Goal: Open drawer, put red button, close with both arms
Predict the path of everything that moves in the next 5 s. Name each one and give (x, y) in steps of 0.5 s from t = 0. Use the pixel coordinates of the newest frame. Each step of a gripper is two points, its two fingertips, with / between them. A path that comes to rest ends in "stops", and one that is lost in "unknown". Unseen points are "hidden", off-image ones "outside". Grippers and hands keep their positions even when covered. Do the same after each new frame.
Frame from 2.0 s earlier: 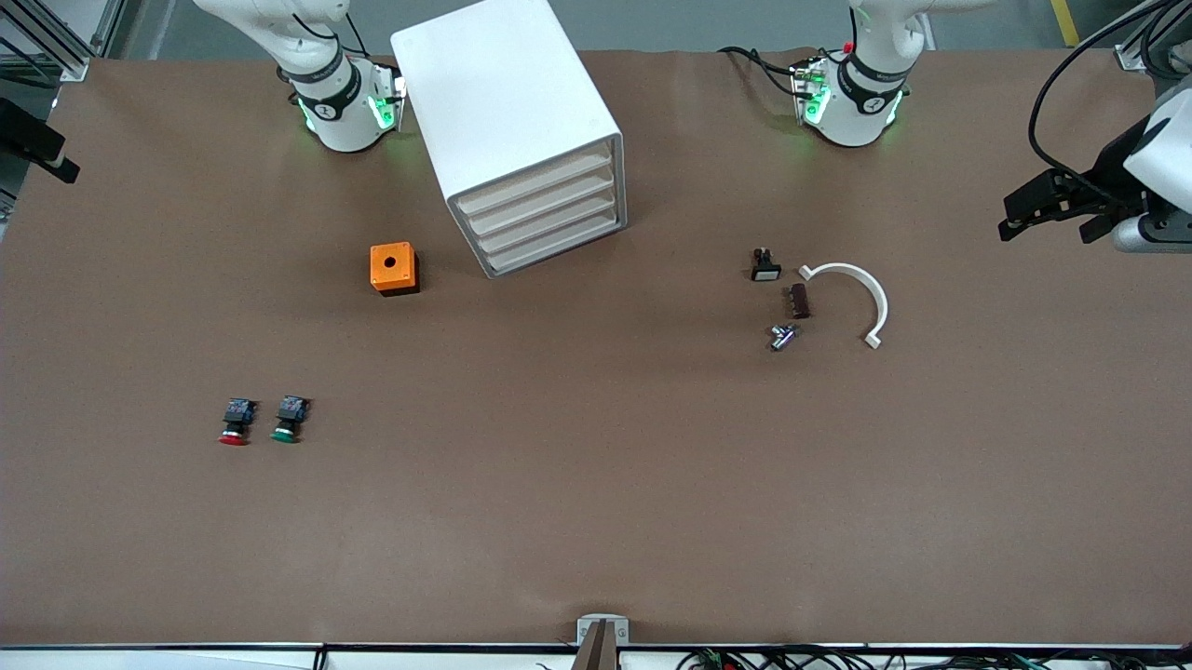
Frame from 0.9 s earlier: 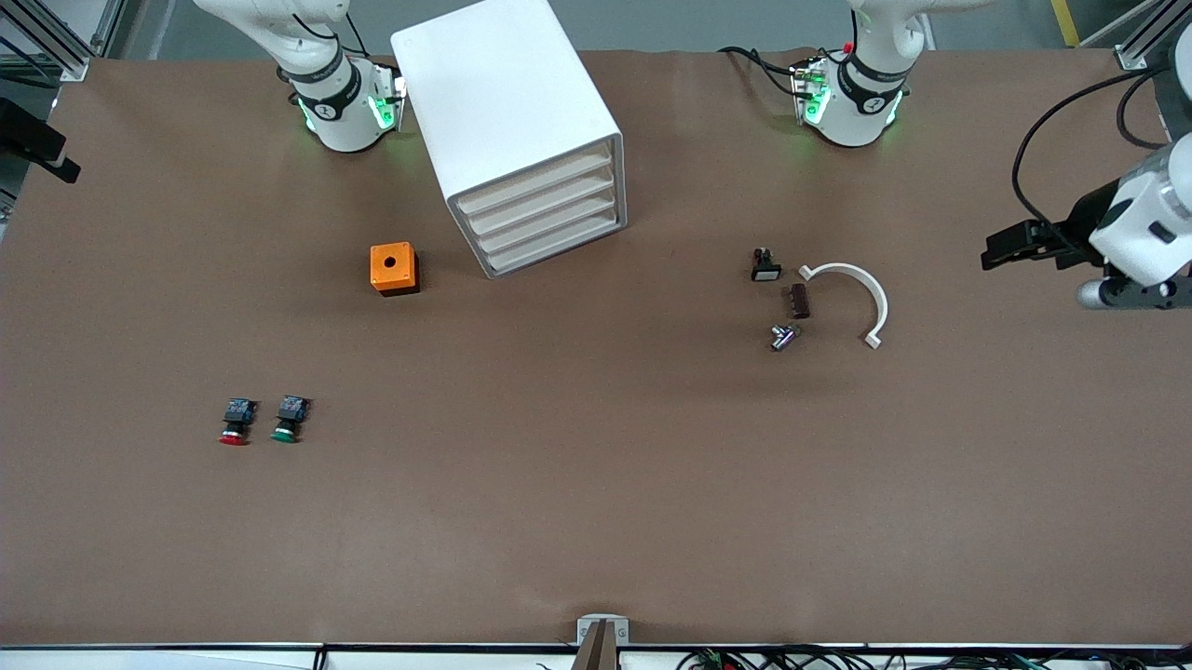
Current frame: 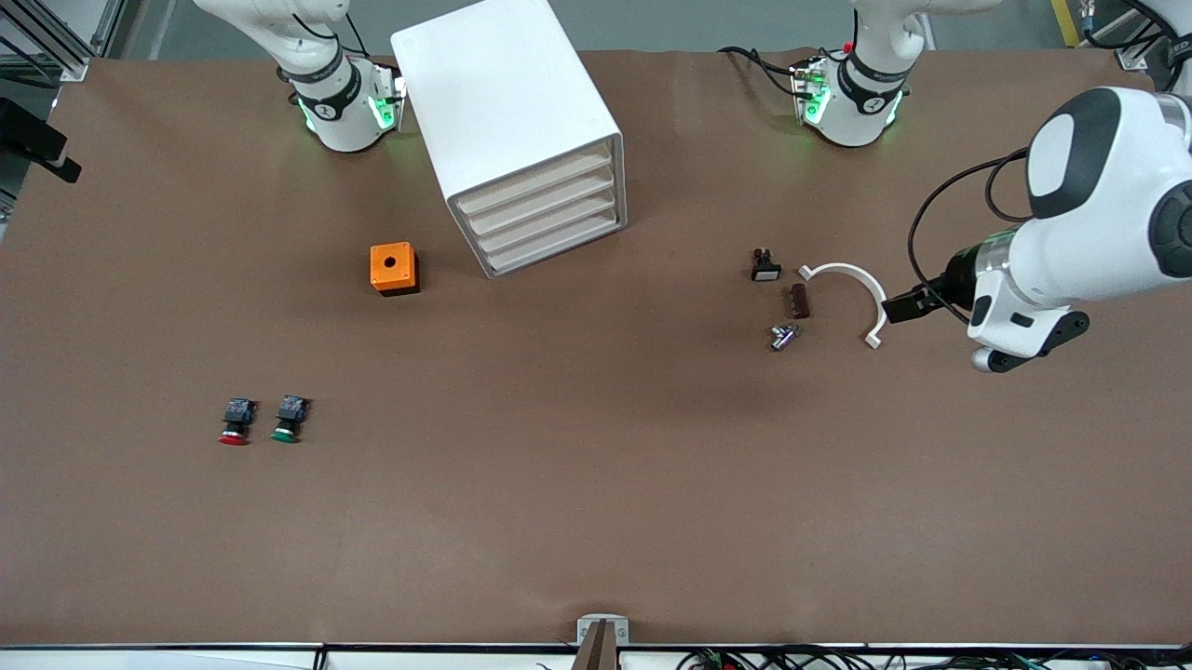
robot's left gripper: (888, 308)/(943, 282) (846, 316)/(888, 274) (801, 335)/(828, 282) (746, 321)/(769, 267) (709, 300)/(727, 246) (669, 272)/(681, 225) (636, 247)/(645, 204) (615, 223)/(620, 192) (606, 213)/(609, 187) (592, 197)/(594, 172) (586, 184)/(587, 166)
robot's right gripper: outside/(74, 175) outside/(74, 175) outside/(74, 175) outside/(73, 175) (10, 190)/(85, 197) (33, 235)/(104, 243) (50, 278)/(113, 289) (90, 331)/(148, 341) (158, 367)/(206, 379) (194, 390)/(239, 403) (208, 397)/(252, 409)

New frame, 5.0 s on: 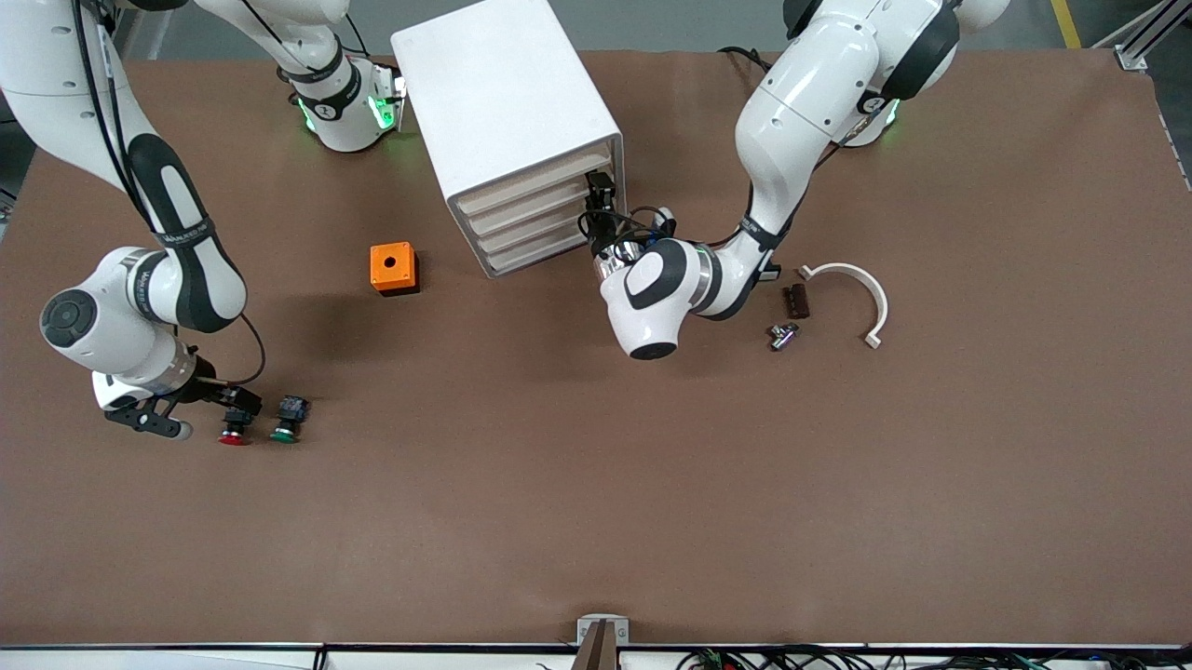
red push button: (236, 421) (236, 421) (236, 421) (235, 421) (263, 384) (299, 338) (336, 292) (416, 281) (496, 271) (551, 265) (561, 260)
white cabinet drawer: (523, 164) (523, 164) (531, 180) (538, 196) (544, 208) (550, 218) (555, 229) stops
robot's left gripper: (586, 184)/(587, 166) (583, 178)/(584, 172) (585, 182)/(585, 176) (601, 216)/(601, 209) (615, 248)/(615, 241) (620, 258)/(621, 248) (625, 279)/(631, 244) (633, 308)/(651, 264) (636, 322)/(668, 276) (646, 345)/(683, 303) (642, 358)/(683, 323)
robot's right gripper: (209, 397)/(253, 409) (217, 399)/(261, 410) (215, 403)/(260, 412) (229, 408)/(251, 412) (228, 403)/(248, 407) (239, 347)/(259, 358) (347, 265)/(364, 282) (460, 230)/(473, 249) (535, 231)/(547, 249) (563, 250)/(574, 268) (576, 238)/(587, 256)

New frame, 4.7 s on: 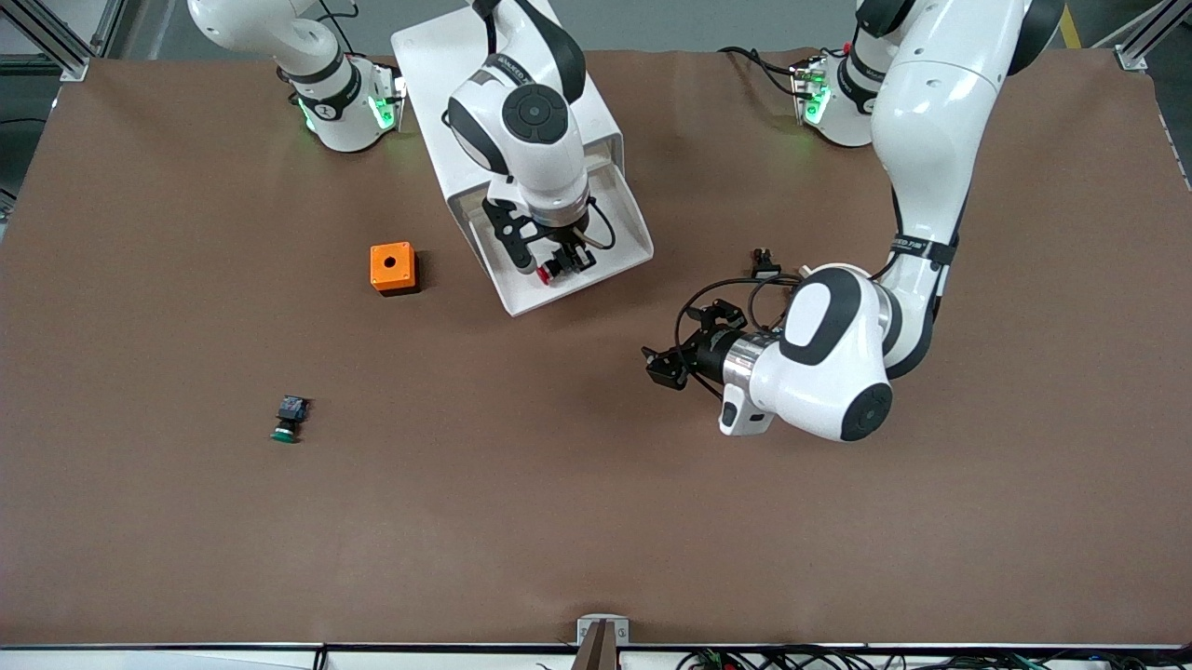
white cabinet drawer: (555, 229) (555, 229) (555, 229) (555, 229) (555, 229) (554, 227) (548, 216) (541, 204) (535, 192) (527, 173) (524, 165)
robot's left gripper: (646, 350)/(685, 311) (642, 363)/(684, 329) (636, 357)/(682, 330) (624, 367)/(669, 337) (601, 354)/(646, 324) (576, 325)/(621, 300) (557, 304)/(604, 283) (538, 281)/(586, 262) (532, 272)/(579, 254) (516, 251)/(563, 232) (525, 246)/(570, 227)
robot's right gripper: (567, 248)/(578, 266) (577, 238)/(588, 256) (565, 221)/(588, 257) (421, 195)/(476, 235) (195, 240)/(261, 264) (48, 286)/(122, 294) (72, 310)/(142, 318) (69, 310)/(140, 318) (26, 289)/(104, 298) (33, 243)/(112, 251) (24, 241)/(104, 249)

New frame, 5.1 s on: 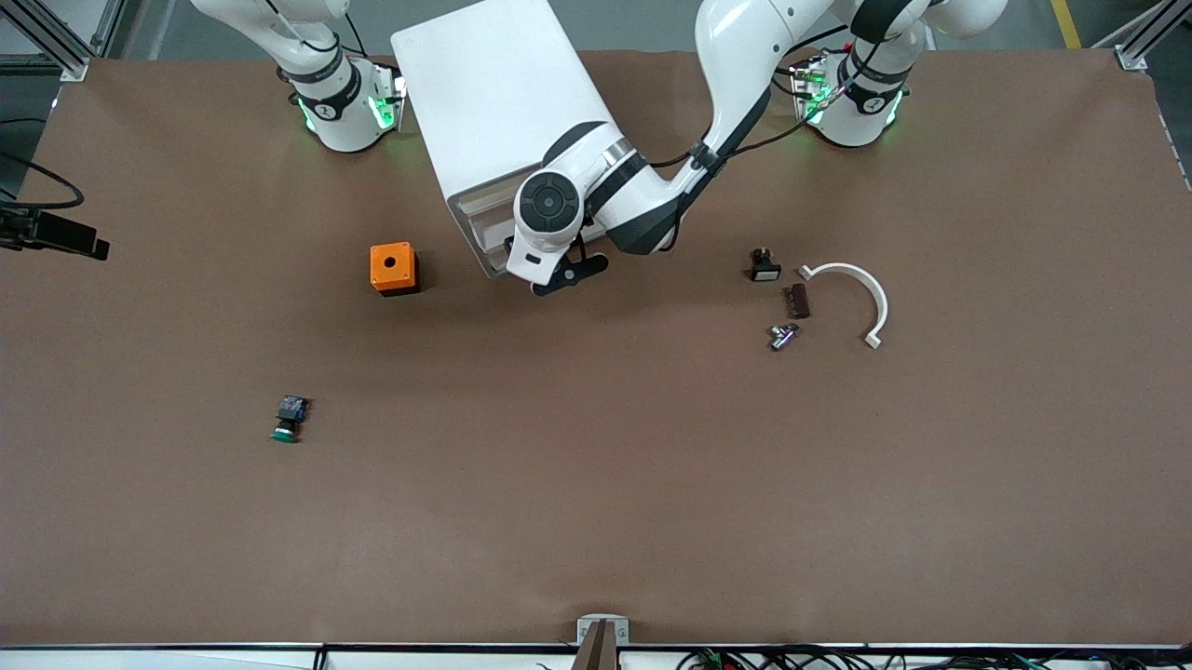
robot's left gripper: (525, 246)/(570, 227) (515, 234)/(560, 214) (513, 232)/(558, 211) (513, 235)/(557, 214) (531, 271)/(575, 245) (559, 307)/(601, 276) (607, 349)/(647, 314) (653, 375)/(693, 338) (757, 341)/(808, 314) (872, 297)/(932, 284) (964, 242)/(1026, 237)
robot's right gripper: (25, 242)/(103, 250) (15, 249)/(93, 250) (11, 251)/(89, 251) (9, 238)/(89, 238) (3, 210)/(86, 210) (5, 187)/(86, 187) outside/(74, 174) stops

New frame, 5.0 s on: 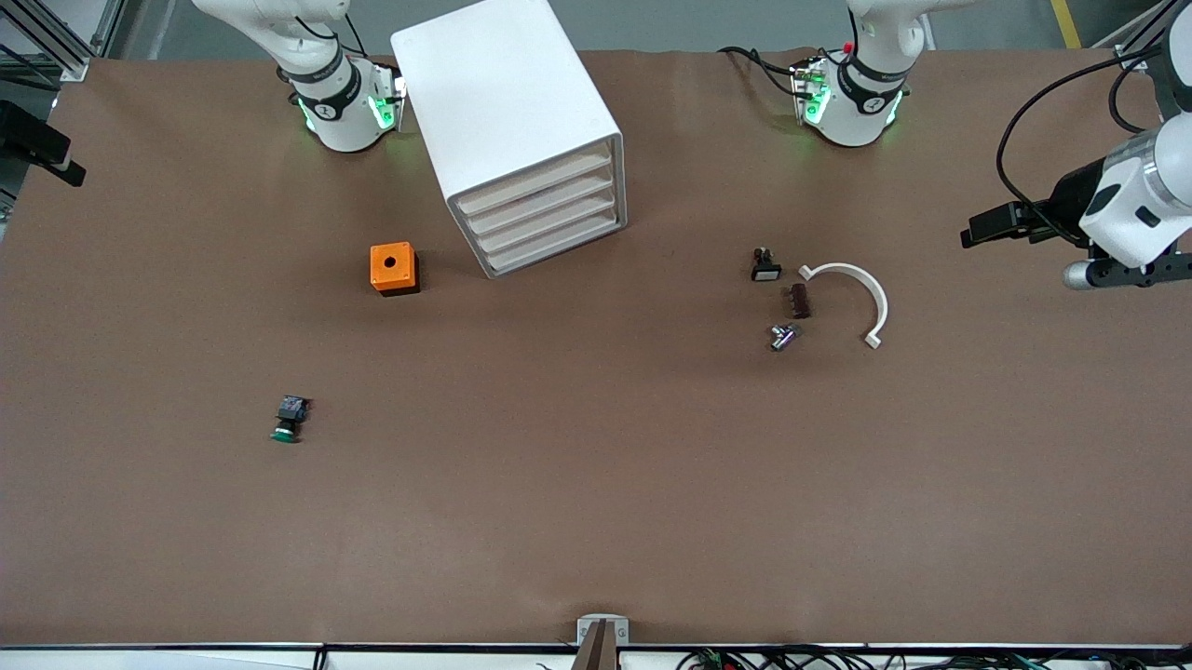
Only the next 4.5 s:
robot's left gripper: (965, 242)/(1027, 237) (980, 254)/(1045, 250) (980, 296)/(1048, 294) (998, 321)/(1068, 319) (999, 321)/(1069, 318) (997, 321)/(1067, 318) (993, 320)/(1063, 316) (1012, 297)/(1085, 294) (1024, 283)/(1098, 281) (1020, 282)/(1095, 280)
robot's right gripper: outside/(79, 179) (29, 179)/(112, 180) (10, 176)/(93, 181) (5, 174)/(84, 180) (8, 175)/(86, 180) (8, 176)/(87, 181) (13, 179)/(94, 183) (25, 177)/(105, 180) (33, 176)/(113, 178) (42, 176)/(122, 178)

